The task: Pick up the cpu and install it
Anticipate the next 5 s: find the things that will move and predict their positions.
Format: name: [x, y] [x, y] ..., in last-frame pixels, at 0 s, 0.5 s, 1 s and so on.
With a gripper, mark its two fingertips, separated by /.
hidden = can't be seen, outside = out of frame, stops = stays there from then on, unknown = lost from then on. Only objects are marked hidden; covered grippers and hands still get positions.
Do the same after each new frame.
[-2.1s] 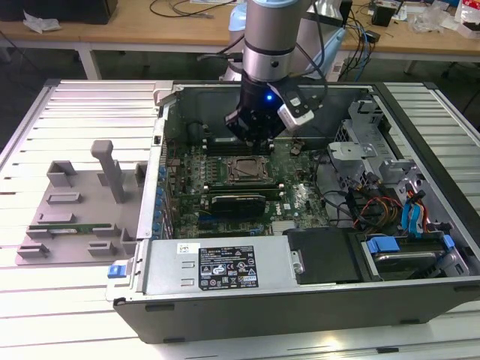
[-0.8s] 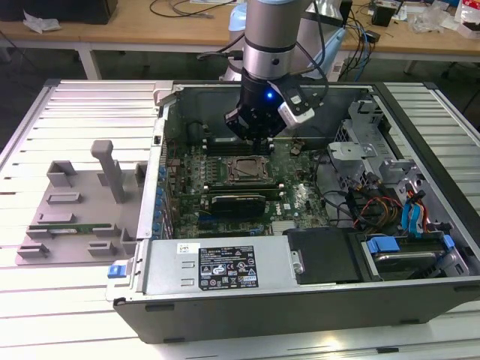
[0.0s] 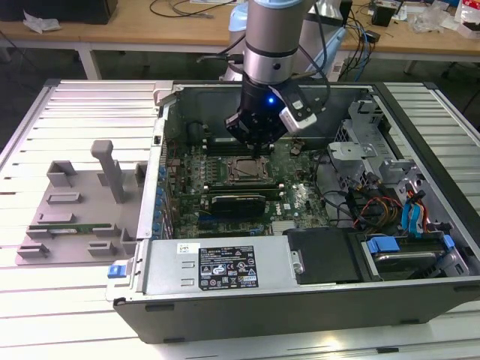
gripper: [255, 155]/[255, 155] [256, 160]/[256, 160] [257, 164]/[257, 164] [257, 168]/[257, 168] [258, 172]/[258, 172] [259, 175]/[258, 175] [260, 181]/[259, 181] [260, 181]/[259, 181] [257, 174]/[257, 174] [249, 174]/[248, 174] [241, 178]/[240, 178]

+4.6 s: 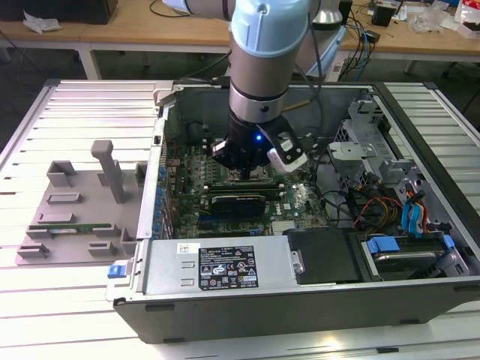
gripper: [246, 175]/[246, 175] [239, 179]/[239, 179] [233, 181]/[233, 181] [228, 182]/[228, 182] [225, 180]/[225, 180] [225, 179]/[225, 179] [232, 178]/[232, 178] [240, 178]/[239, 178] [245, 173]/[245, 173] [246, 167]/[246, 167] [247, 160]/[247, 160]

